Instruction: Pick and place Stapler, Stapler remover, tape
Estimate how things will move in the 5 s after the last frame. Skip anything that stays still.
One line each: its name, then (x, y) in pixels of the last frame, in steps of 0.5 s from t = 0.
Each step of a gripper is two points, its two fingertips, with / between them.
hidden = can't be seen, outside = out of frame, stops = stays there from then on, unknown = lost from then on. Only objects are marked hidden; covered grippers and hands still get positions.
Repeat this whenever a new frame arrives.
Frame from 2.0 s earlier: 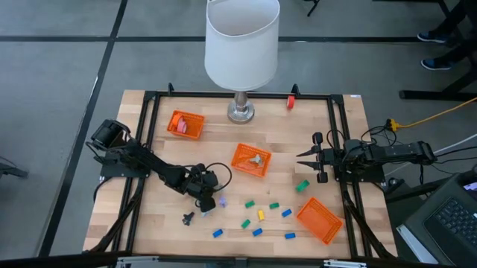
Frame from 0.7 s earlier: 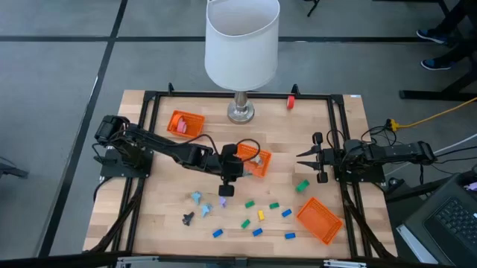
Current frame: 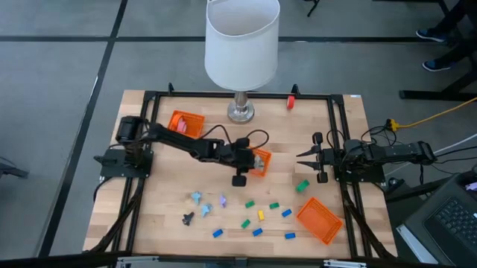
robot's left gripper: (257, 166)/(256, 168) (257, 167)/(256, 169) (257, 167)/(256, 169) (257, 165)/(256, 169) (260, 163)/(259, 169) (251, 159)/(250, 166) (230, 175)/(229, 182) (221, 185)/(219, 192) (219, 191)/(215, 196) (228, 196)/(223, 201) (228, 201)/(225, 205)

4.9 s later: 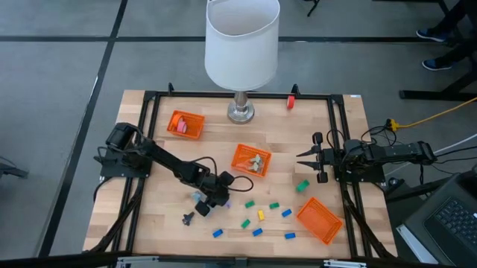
purple toy airplane: (225, 203) (231, 190) (237, 178) (248, 160) (259, 142) (265, 140) (261, 137) (257, 136) (256, 150) (259, 161) (263, 159)
robot's left gripper: (228, 200)/(224, 205) (228, 200)/(228, 201) (239, 176)/(238, 178) (255, 142)/(255, 144) (259, 140)/(259, 142) (264, 140)/(264, 142) (260, 138)/(260, 139) (255, 136)/(256, 137) (256, 152)/(257, 153) (262, 160)/(263, 161) (264, 163)/(265, 164)

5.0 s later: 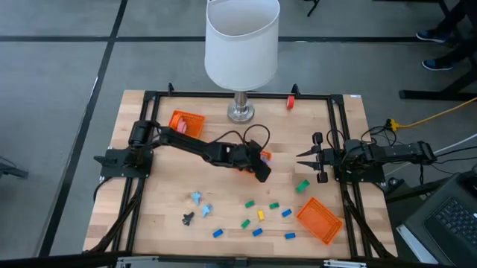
robot's left gripper: (264, 163)/(265, 164) (263, 161)/(265, 162) (263, 158)/(266, 161) (260, 154)/(264, 159) (258, 168)/(260, 174) (229, 179)/(229, 185) (203, 191)/(203, 198) (186, 206)/(190, 212) (187, 201)/(193, 203) (193, 202)/(201, 204) (192, 198)/(201, 200)

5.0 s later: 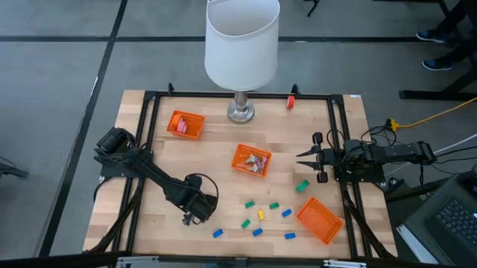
robot's left gripper: (192, 198)/(201, 200) (201, 193)/(203, 194) (215, 180)/(217, 182) (230, 159)/(232, 161) (243, 150)/(245, 153) (248, 147)/(250, 149) (248, 149)/(250, 152) (248, 150)/(250, 153) (247, 157)/(249, 159) stops

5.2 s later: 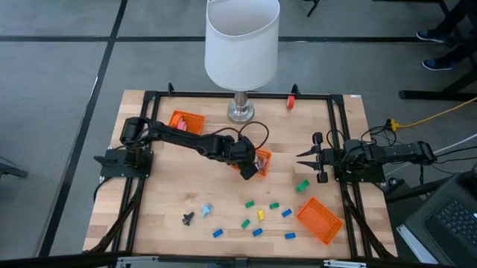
black toy airplane: (188, 218) (188, 218) (188, 218) hidden hidden hidden (181, 217) (180, 215) (185, 207) hidden hidden
robot's left gripper: (246, 156)/(249, 161) (235, 165)/(238, 171) (213, 182)/(213, 189) (197, 208)/(197, 215) (196, 208)/(199, 215) (191, 210)/(195, 219) (184, 211)/(188, 219) (186, 213)/(187, 214) (194, 198)/(194, 200) (218, 170)/(219, 172) (249, 149)/(250, 151)

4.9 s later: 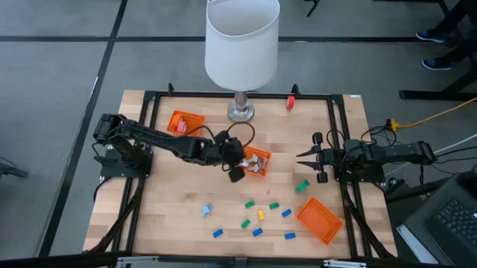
robot's left gripper: (245, 153)/(246, 155) (251, 148)/(252, 149) (249, 148)/(251, 150) (250, 147)/(252, 150) (243, 151)/(245, 153) (222, 174)/(223, 177) (202, 193)/(204, 197) (198, 209)/(202, 219) (201, 204)/(206, 214) (205, 203)/(207, 207) (210, 196)/(211, 198)

